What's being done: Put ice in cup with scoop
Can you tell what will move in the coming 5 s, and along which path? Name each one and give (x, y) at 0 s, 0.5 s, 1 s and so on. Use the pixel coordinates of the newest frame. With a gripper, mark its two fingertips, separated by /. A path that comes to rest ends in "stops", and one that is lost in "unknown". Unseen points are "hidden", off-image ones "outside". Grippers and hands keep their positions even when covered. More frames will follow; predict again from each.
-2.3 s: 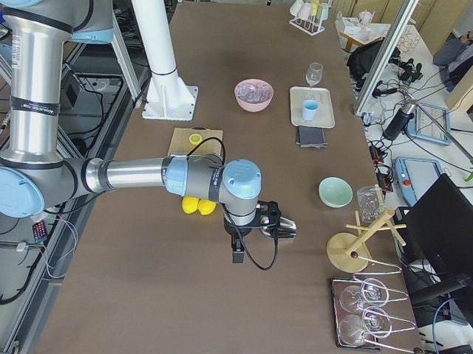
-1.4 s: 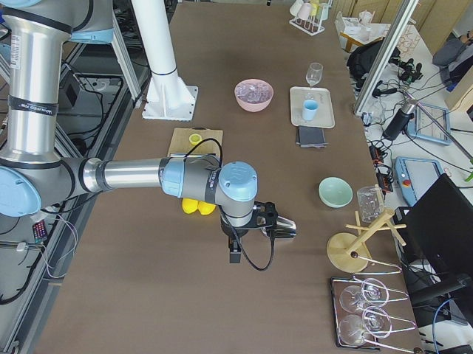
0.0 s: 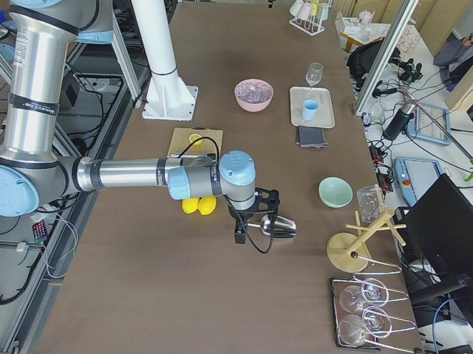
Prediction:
metal scoop: (271, 226) (271, 226) (271, 226) (271, 226) (271, 226) (271, 226) (271, 226) (271, 226) (271, 221) (271, 209) (271, 197)
robot's left gripper: (274, 2)/(270, 8) (277, 20)/(269, 25) (274, 40)/(263, 43) (269, 55)/(256, 56) (263, 68)/(249, 68) (257, 77)/(242, 78) (253, 84)/(238, 85) (254, 85)/(239, 86) (258, 87)/(243, 88) stops
robot's right gripper: (246, 215)/(243, 240) (245, 209)/(241, 232) (247, 214)/(243, 236) (249, 213)/(244, 234) (249, 214)/(245, 234) (249, 215)/(246, 232) (248, 216)/(246, 231) (244, 219)/(242, 232) (243, 223)/(242, 229) (241, 211)/(241, 216) (242, 192)/(243, 196)

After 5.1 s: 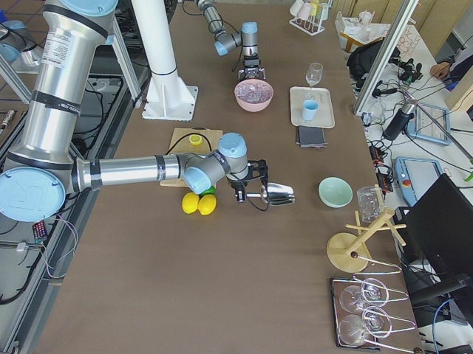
metal scoop: (271, 194) (268, 165) (264, 136) (262, 112) (262, 99) (262, 89) (263, 85) (258, 87) (254, 89) (251, 90) (250, 90)
robot's right gripper: (244, 187)/(245, 191) (251, 173)/(254, 177) (255, 144)/(260, 145) (251, 122)/(256, 122) (255, 106)/(260, 106) (262, 89)/(266, 89) (263, 85)/(267, 85) (257, 87)/(262, 87) (251, 91)/(255, 91) stops

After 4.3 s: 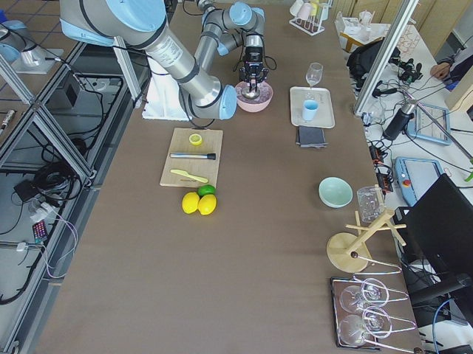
robot's right gripper: (250, 94)/(255, 94) (249, 92)/(254, 92) (249, 92)/(253, 93) (252, 91)/(256, 91) (253, 92)/(258, 92) (255, 93)/(259, 92) (254, 99)/(258, 99) (255, 102)/(259, 102) stops

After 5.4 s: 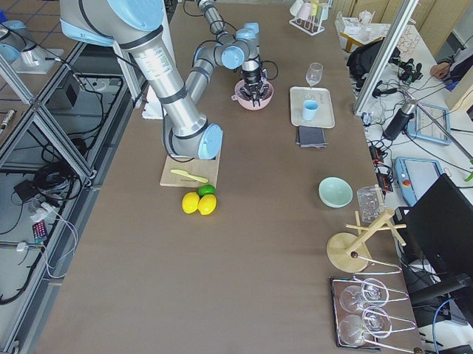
metal scoop: (255, 92) (256, 92) (257, 92) (258, 91) (262, 90) (275, 89) (286, 90) (292, 96) (299, 101) (303, 103) (304, 103)
robot's left gripper: (263, 89)/(247, 90) (263, 89)/(248, 90) (264, 89)/(249, 90) (264, 89)/(249, 90) (264, 89)/(249, 90) (264, 88)/(249, 90) (266, 86)/(251, 87) (266, 84)/(250, 85) (265, 77)/(249, 78) (266, 66)/(251, 68) (271, 53)/(257, 55)
robot's right gripper: (255, 107)/(259, 106) (256, 110)/(261, 110) (257, 109)/(261, 108) (255, 107)/(259, 107) (257, 109)/(261, 109) (262, 110)/(266, 111) (269, 109)/(273, 111) (279, 114)/(282, 116) (285, 113)/(289, 115) (289, 111)/(293, 112) (291, 111)/(295, 112)

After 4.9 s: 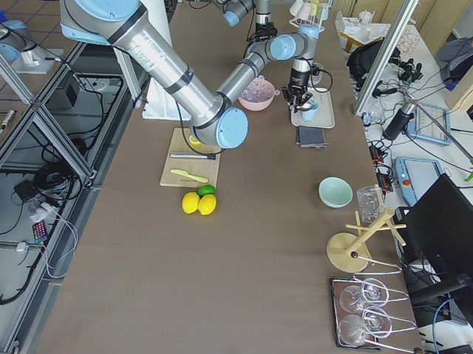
metal scoop: (304, 103) (304, 103) (305, 103) (304, 111) (301, 125) (298, 140) (290, 174) (283, 197) (277, 208) (275, 211) (273, 213)
robot's left gripper: (269, 57)/(255, 59) (272, 44)/(259, 46) (277, 21)/(268, 26) outside/(275, 6) outside/(273, 3) outside stops
robot's right gripper: (290, 111)/(294, 113) (292, 110)/(297, 111) (294, 110)/(298, 111) (295, 109)/(299, 110) (291, 112)/(295, 114) (276, 139)/(279, 142) (258, 177)/(259, 181) (253, 201)/(252, 205) (248, 204)/(248, 209) (245, 208)/(245, 212) (244, 211)/(244, 215)

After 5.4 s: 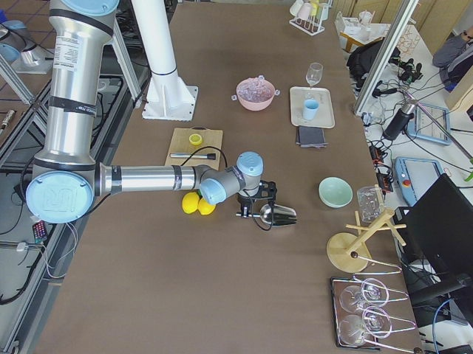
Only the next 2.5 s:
robot's right gripper: (244, 210)/(244, 215) (244, 196)/(243, 214) (247, 191)/(247, 214) (240, 213)/(242, 239) (233, 227)/(234, 255) (232, 230)/(232, 257)

